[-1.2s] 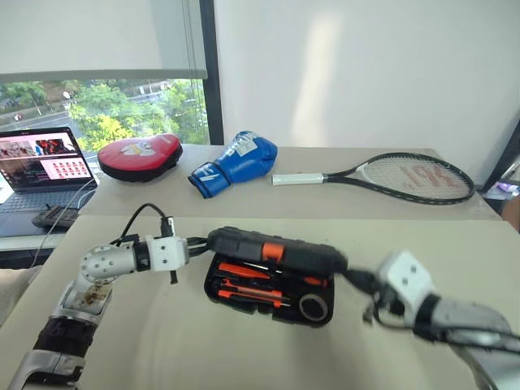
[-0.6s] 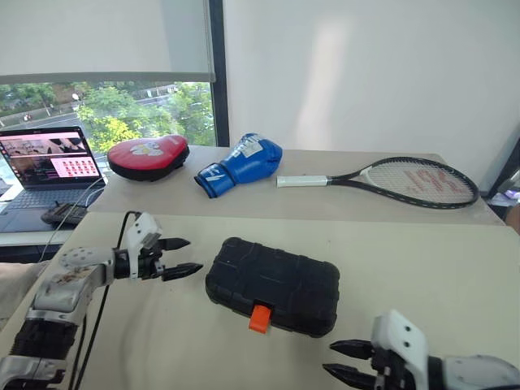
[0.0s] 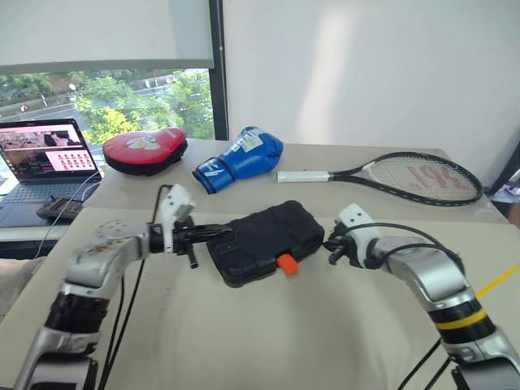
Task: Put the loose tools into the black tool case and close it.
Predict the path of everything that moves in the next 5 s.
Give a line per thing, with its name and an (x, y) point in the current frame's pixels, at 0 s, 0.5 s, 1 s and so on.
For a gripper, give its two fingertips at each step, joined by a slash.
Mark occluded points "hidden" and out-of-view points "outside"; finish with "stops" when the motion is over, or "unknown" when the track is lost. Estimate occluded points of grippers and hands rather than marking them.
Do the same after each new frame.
left gripper: (229, 227)/(232, 231) (246, 243)/(249, 246) (249, 247)/(252, 250) (248, 248)/(251, 250) (248, 249)/(250, 251) (247, 249)/(249, 252) (245, 249)/(248, 252) (245, 252)/(247, 255) (244, 257)/(247, 259) (244, 258)/(247, 261) (247, 260)/(249, 262)
right gripper: (324, 242)/(323, 245) (299, 258)/(285, 266) (292, 264)/(276, 273) (290, 267)/(273, 277) (288, 271)/(271, 280) (282, 265)/(274, 270) (282, 260)/(271, 270) (288, 261)/(282, 268) (288, 259)/(286, 261) (283, 269)/(281, 271) (282, 284)/(279, 287)

